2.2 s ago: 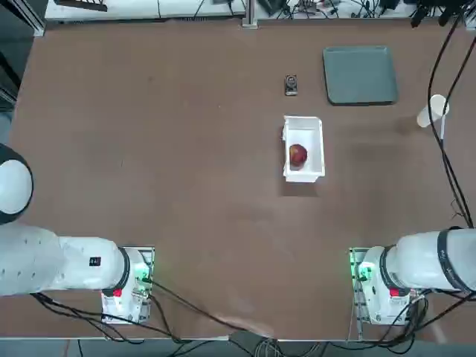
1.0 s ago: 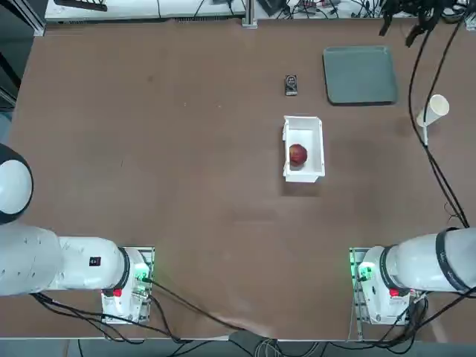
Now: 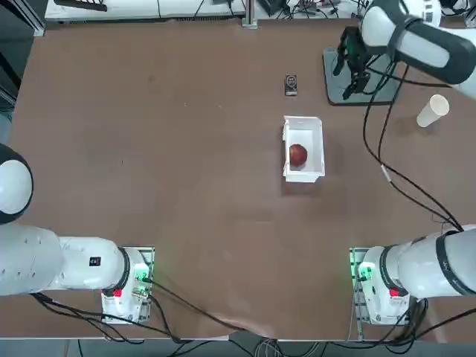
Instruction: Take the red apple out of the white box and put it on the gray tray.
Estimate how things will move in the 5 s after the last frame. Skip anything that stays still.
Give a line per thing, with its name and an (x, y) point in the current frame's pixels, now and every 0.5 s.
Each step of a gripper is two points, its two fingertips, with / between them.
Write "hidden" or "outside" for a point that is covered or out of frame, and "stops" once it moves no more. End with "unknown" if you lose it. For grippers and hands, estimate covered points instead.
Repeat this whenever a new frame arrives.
right black gripper: (335, 74)/(345, 99) (321, 96)/(327, 121) (313, 113)/(316, 138) (308, 125)/(310, 148) (305, 133)/(306, 155) (304, 137)/(306, 158) (302, 139)/(305, 161) (301, 142)/(304, 163) stops

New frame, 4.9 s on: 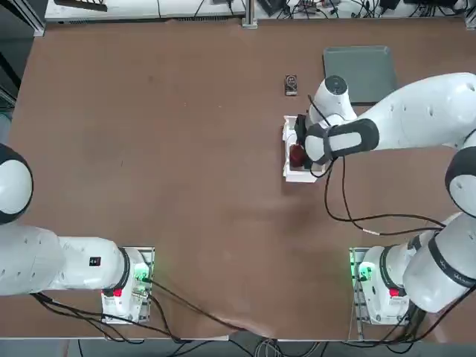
red apple: (297, 155) (297, 155) (297, 155) (297, 155) (297, 154) (297, 154) (297, 153) (296, 152) (298, 142) (314, 120) (342, 91)
right black gripper: (300, 145)/(303, 165) (302, 143)/(305, 164) (302, 142)/(305, 164) (301, 142)/(304, 164) (300, 143)/(303, 164) (299, 145)/(302, 165) (298, 145)/(301, 165) (299, 144)/(301, 163) (302, 134)/(305, 153) (318, 110)/(322, 129) (344, 81)/(351, 99)

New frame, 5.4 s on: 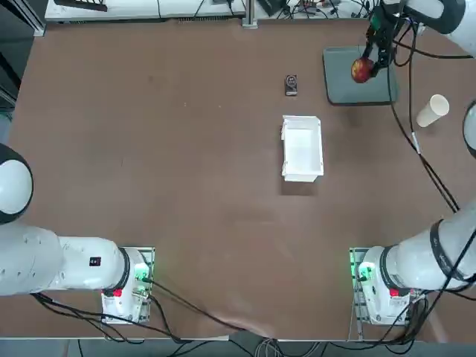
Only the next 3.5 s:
red apple: (362, 70) (338, 89) stops
right black gripper: (364, 60)/(373, 77) (370, 65)/(373, 71) (370, 63)/(374, 69) (366, 54)/(379, 63) (374, 44)/(393, 48) (382, 34)/(406, 33) outside outside

